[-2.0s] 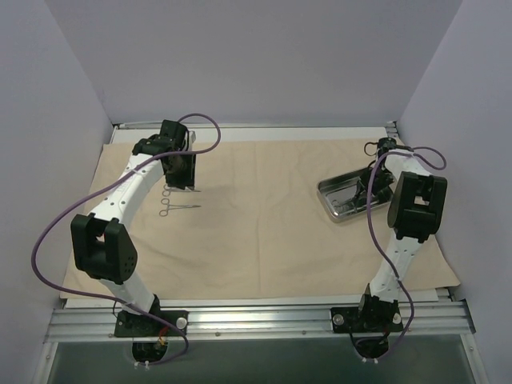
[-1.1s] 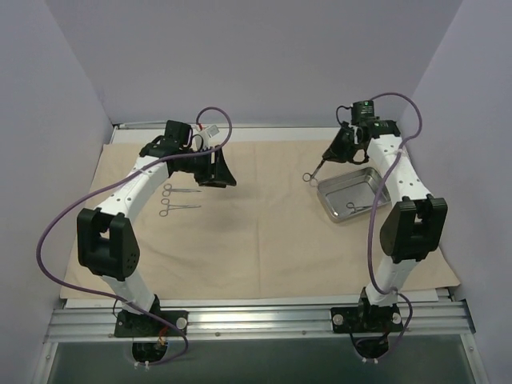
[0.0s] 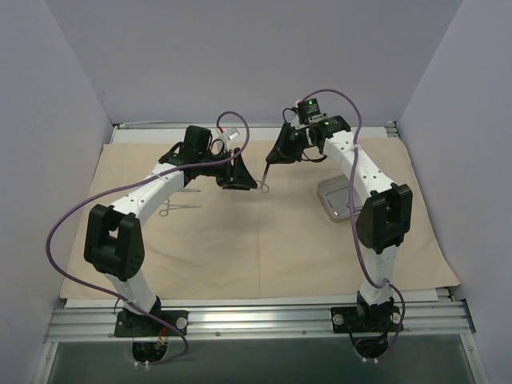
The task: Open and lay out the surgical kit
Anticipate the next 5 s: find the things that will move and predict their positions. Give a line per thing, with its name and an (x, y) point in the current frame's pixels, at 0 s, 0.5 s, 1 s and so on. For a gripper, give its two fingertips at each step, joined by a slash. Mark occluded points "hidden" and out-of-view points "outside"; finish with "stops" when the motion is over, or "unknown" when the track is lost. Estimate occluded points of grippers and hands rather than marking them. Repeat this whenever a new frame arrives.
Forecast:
steel surgical scissors: (265, 176) (262, 176) (246, 182) (230, 192) (232, 197) hidden hidden hidden (234, 194) (232, 194) (230, 198)
robot's left gripper: (250, 187)/(257, 185) (252, 187)/(256, 185) (247, 189)/(247, 189) (209, 204)/(210, 204) (224, 208)/(224, 208) (220, 197)/(220, 197) (221, 197)/(221, 197) (222, 199)/(225, 200) (214, 185)/(224, 190) (233, 193)/(241, 197) (232, 189)/(240, 193)
robot's right gripper: (267, 160)/(268, 161) (264, 161)/(265, 161) (260, 159)/(265, 162) (280, 173)/(288, 175) (254, 165)/(265, 169) (245, 174)/(255, 180) (239, 167)/(248, 173) (235, 173)/(236, 174) (239, 182)/(239, 182) (235, 174)/(235, 174) (232, 177)/(232, 177)

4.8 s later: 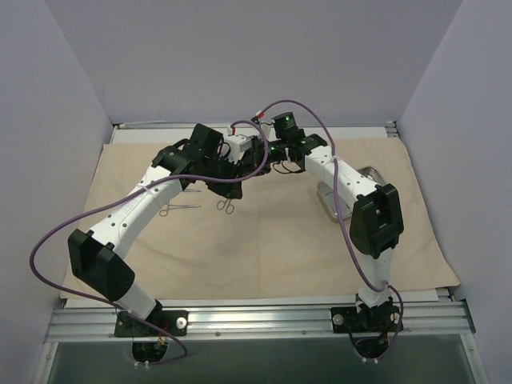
steel surgical scissors: (230, 197) (228, 199) (227, 201) (216, 196) (187, 202) (179, 210) (177, 219) (176, 222) (178, 196) (178, 177) (181, 173)
robot's left gripper: (234, 192)/(242, 196) (230, 187)/(238, 192) (232, 188)/(236, 190) (226, 186)/(228, 188) (198, 193)/(200, 195) (176, 225)/(177, 227) (179, 216)/(180, 219) (183, 225)/(183, 228) (186, 201)/(186, 204) (184, 179)/(184, 181) (188, 172)/(188, 175)
robot's right gripper: (232, 176)/(232, 177) (230, 179)/(231, 179) (229, 180)/(229, 180) (236, 173)/(245, 176) (283, 192)/(294, 197) (283, 204)/(295, 208) (284, 204)/(296, 207) (284, 205)/(296, 209) (285, 210)/(296, 214) (287, 218)/(299, 221) (289, 223)/(301, 226)

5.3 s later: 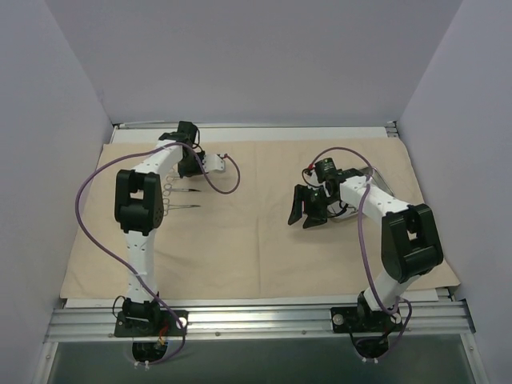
robot's left gripper: (190, 174)/(190, 176) (189, 175)/(189, 177) (189, 173)/(189, 175) (190, 173)/(190, 175) (190, 173)/(190, 176) (190, 172)/(190, 177) (187, 160)/(189, 182) (176, 127)/(194, 146) (194, 140)/(220, 146) (208, 181)/(231, 190) (208, 193)/(231, 200)
robot's right gripper: (290, 223)/(301, 226) (290, 225)/(301, 228) (290, 226)/(301, 229) (290, 226)/(301, 229) (290, 225)/(302, 228) (290, 226)/(302, 229) (290, 226)/(302, 229) (299, 201)/(310, 205) (357, 181)/(364, 187) (352, 195)/(356, 198) (341, 194)/(345, 197)

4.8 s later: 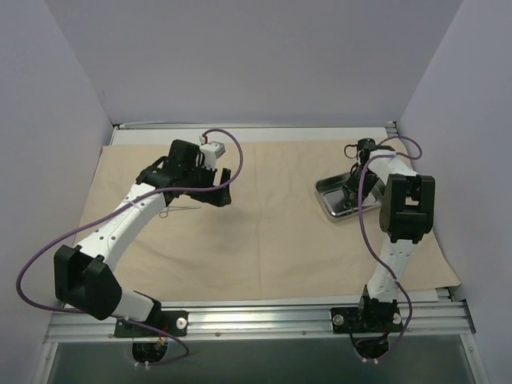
steel ring-handled forceps: (358, 205) (354, 202) (354, 199) (354, 195) (355, 192) (355, 191) (353, 192) (351, 193) stops
robot's right gripper: (346, 200)/(350, 203) (341, 180)/(347, 184) (338, 200)/(346, 205) (337, 184)/(346, 190) (348, 186)/(355, 194) (356, 187)/(360, 193) (355, 193)/(356, 194) (354, 190)/(354, 190) (345, 182)/(352, 188) (343, 192)/(348, 196) (343, 193)/(344, 194)

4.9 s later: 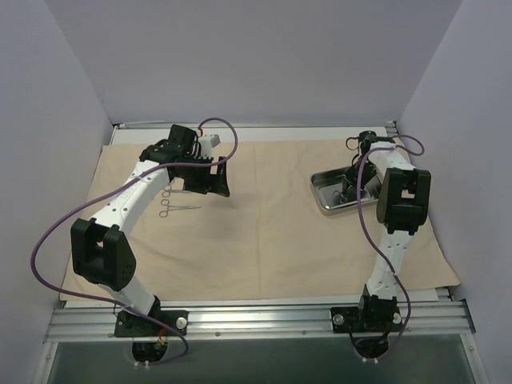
steel ring-handled forceps: (348, 194) (343, 190) (340, 187) (340, 188) (339, 188) (340, 188) (346, 193) (344, 187) (317, 178) (299, 180) (291, 182)
robot's left gripper: (208, 192)/(229, 194) (216, 195)/(238, 197) (219, 193)/(240, 195) (219, 195)/(240, 197) (219, 196)/(240, 198) (219, 197)/(239, 199) (221, 198)/(241, 199) (230, 197)/(250, 197) (257, 197)/(274, 195) (276, 196)/(291, 193) (285, 194)/(289, 193)
robot's right gripper: (343, 193)/(344, 194) (343, 189)/(343, 189) (339, 179)/(347, 184) (342, 176)/(344, 177) (343, 179)/(347, 180) (345, 176)/(346, 176) (349, 185)/(350, 185) (351, 176)/(352, 176) (319, 162)/(319, 162) (299, 165)/(300, 166) (291, 165)/(292, 166)

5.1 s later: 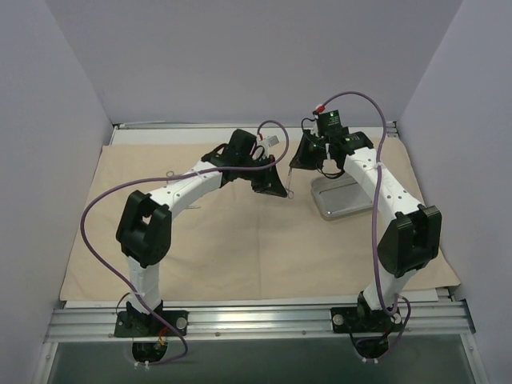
steel ring-handled forceps: (289, 182) (268, 192) (264, 197) (262, 197) (261, 196) (261, 195) (258, 191) (226, 208) (180, 225) (177, 230) (179, 230)
robot's left gripper: (286, 194)/(286, 194) (260, 205)/(260, 205) (259, 210)/(259, 210) (254, 208)/(256, 208) (251, 166)/(271, 174) (258, 178)/(275, 191) (266, 184)/(267, 185) (235, 207)/(236, 207) (184, 226)/(185, 227) (183, 231)/(183, 232) (184, 231)/(184, 232)
robot's right gripper: (290, 165)/(290, 165) (276, 166)/(286, 168) (263, 171)/(270, 173) (263, 172)/(264, 173) (270, 172)/(270, 172) (274, 172)/(274, 172) (273, 171)/(273, 171) (302, 170)/(309, 176) (316, 199)/(324, 204) (315, 197)/(322, 201) (317, 195)/(324, 199)

